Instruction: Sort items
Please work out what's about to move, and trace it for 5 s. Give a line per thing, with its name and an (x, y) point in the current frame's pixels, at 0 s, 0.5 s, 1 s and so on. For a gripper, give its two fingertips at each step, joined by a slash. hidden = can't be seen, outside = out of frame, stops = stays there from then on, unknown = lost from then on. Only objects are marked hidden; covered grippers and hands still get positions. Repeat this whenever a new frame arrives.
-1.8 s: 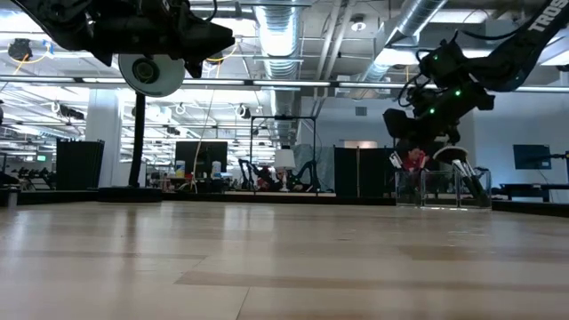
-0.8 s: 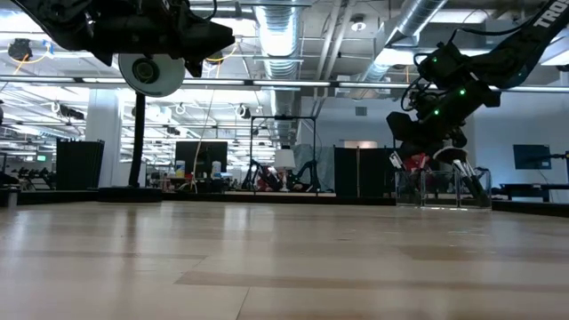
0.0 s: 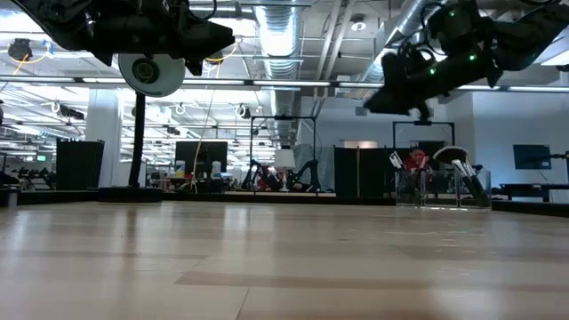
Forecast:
robot's left gripper: (234, 39)/(232, 33) (242, 45)/(241, 39) (244, 32)/(244, 31) (206, 27)/(206, 27) (176, 26)/(176, 26) (167, 20)/(167, 20) (144, 27)/(144, 27) (139, 39)/(139, 39) (126, 27)/(126, 27) (131, 38)/(131, 38) (138, 36)/(137, 35)
robot's right gripper: (365, 107)/(370, 111) (332, 73)/(332, 79) (348, 57)/(348, 58) (381, 54)/(381, 54) (407, 67)/(407, 67) (427, 66)/(427, 66) (444, 69)/(444, 69) (444, 78)/(444, 78) stops

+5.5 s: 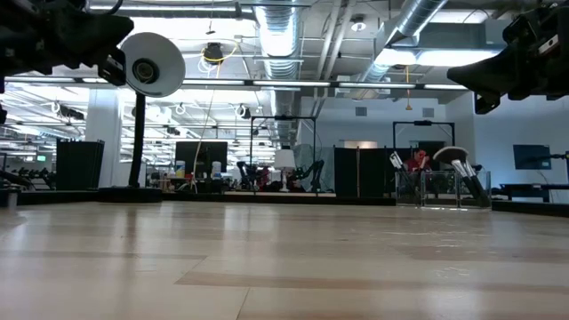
robot's left gripper: (133, 26)/(132, 25) (139, 40)/(139, 40) stops

